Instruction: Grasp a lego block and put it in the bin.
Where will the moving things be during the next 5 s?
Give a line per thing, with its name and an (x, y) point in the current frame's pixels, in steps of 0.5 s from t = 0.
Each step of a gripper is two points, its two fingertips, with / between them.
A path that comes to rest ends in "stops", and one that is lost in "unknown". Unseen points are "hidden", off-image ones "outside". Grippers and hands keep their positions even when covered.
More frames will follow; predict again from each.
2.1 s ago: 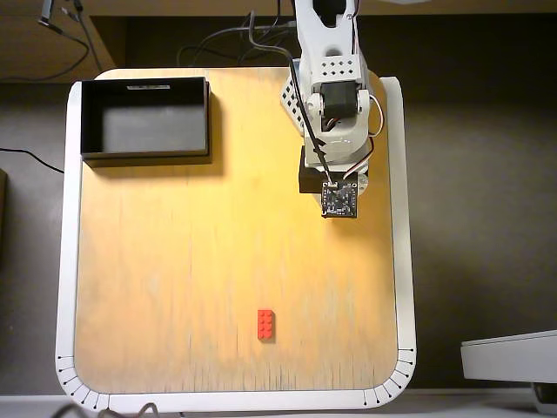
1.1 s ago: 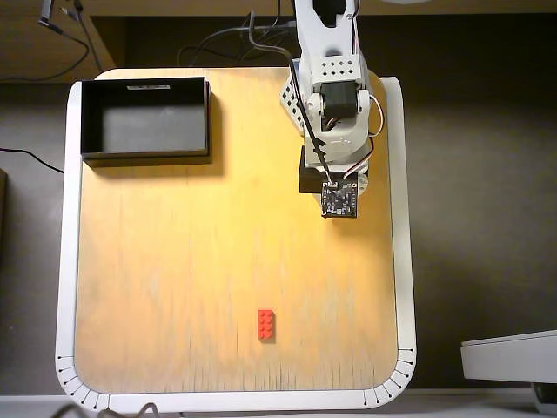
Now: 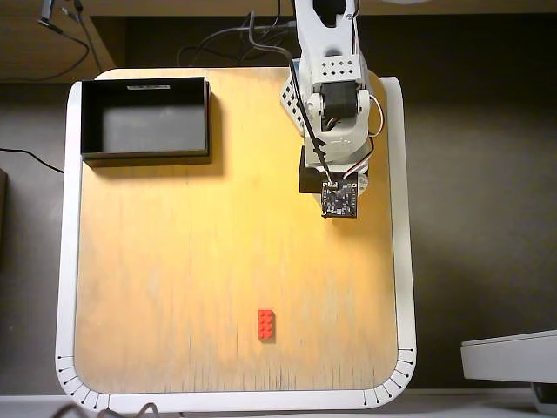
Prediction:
gripper: (378, 289)/(378, 289) (378, 289)/(378, 289) (378, 289)/(378, 289) (369, 291)/(369, 291) (316, 316)/(315, 316) (232, 392)/(232, 391) outside outside outside stops

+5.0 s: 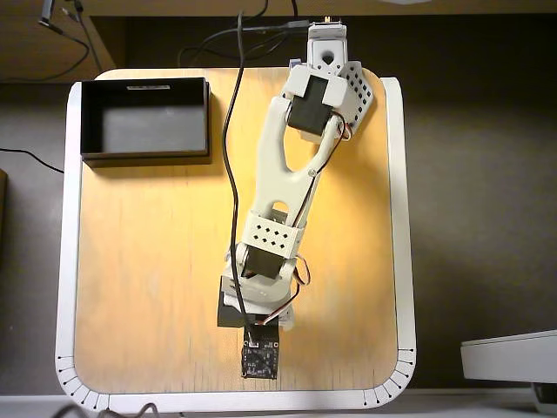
red lego block: hidden hidden hidden hidden hidden hidden (99, 98) (107, 99) (126, 105) (136, 109) (135, 117)
gripper: outside outside outside outside (99, 337)/(103, 337) outside outside outside outside outside/(1, 118) outside/(2, 119)

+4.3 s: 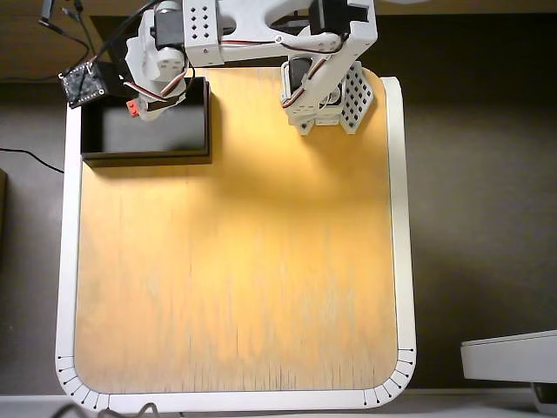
red lego block: (137, 106) (135, 114) (134, 121) (133, 129) stops
gripper: outside outside outside/(8, 126) outside/(7, 156) (37, 182)/(44, 189) (114, 208)/(112, 219) (224, 222)/(216, 239) (308, 225)/(300, 244) (343, 244)/(336, 260) (346, 281)/(339, 289) (346, 291)/(340, 296)

